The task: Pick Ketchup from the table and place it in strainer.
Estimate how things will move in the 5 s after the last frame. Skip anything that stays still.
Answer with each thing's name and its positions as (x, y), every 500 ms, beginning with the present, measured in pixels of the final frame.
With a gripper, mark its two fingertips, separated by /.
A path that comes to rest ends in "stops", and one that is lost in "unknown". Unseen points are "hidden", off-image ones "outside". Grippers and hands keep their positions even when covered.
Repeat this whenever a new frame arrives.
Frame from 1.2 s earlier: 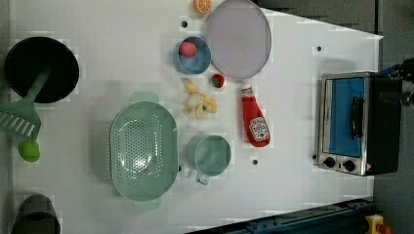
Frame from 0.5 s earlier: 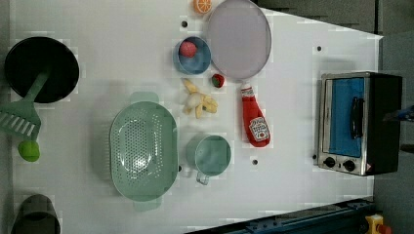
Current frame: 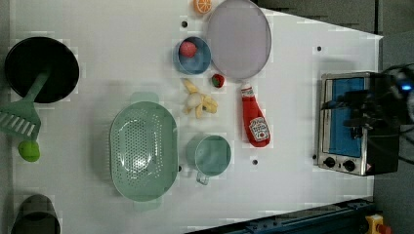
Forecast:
red ketchup bottle: (255, 118) (255, 118) (255, 118) (255, 118) (255, 117) (265, 116) (290, 114) (315, 112) (274, 125) (211, 144) (170, 149)
black robot gripper: (322, 106)/(345, 123) (293, 119)/(314, 120) (278, 127)/(297, 128) (258, 127)/(276, 128) (246, 129)/(263, 129) (255, 130)/(266, 130) (278, 130)/(289, 130) (301, 129)/(312, 130) (261, 143)/(273, 143) (198, 161)/(209, 162) (155, 166)/(166, 166)

